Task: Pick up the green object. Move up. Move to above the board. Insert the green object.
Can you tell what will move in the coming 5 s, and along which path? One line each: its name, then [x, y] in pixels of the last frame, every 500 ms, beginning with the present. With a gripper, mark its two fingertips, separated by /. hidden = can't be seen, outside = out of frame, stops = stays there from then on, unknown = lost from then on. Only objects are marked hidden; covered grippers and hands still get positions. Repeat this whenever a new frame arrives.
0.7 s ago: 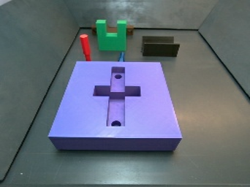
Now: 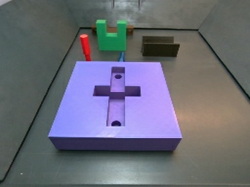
green U-shaped block: [112, 36] [112, 36] [112, 36] [112, 36] [111, 36] [111, 36] [111, 36] [112, 35] [113, 34] [114, 34] [113, 24]
robot gripper: [113, 8]/[139, 9] [112, 15]/[138, 16] [111, 21]/[136, 23] [110, 28]/[134, 30] [110, 30]/[134, 31] [109, 31]/[134, 33] [109, 32]/[134, 34] [112, 32]/[132, 33] [115, 31]/[131, 32] [118, 30]/[130, 31] [117, 22]/[129, 22]

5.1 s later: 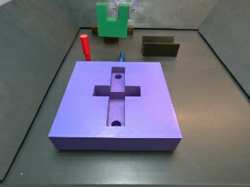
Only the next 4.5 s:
green U-shaped block: [112, 21] hidden hidden hidden hidden [106, 4] [126, 31] [126, 58] [116, 72] [114, 76]
robot gripper: [117, 18]/[130, 19] outside outside outside outside outside [136, 28]/[161, 26] [135, 58]/[158, 56] [125, 71]/[145, 69] [122, 75]/[143, 73]

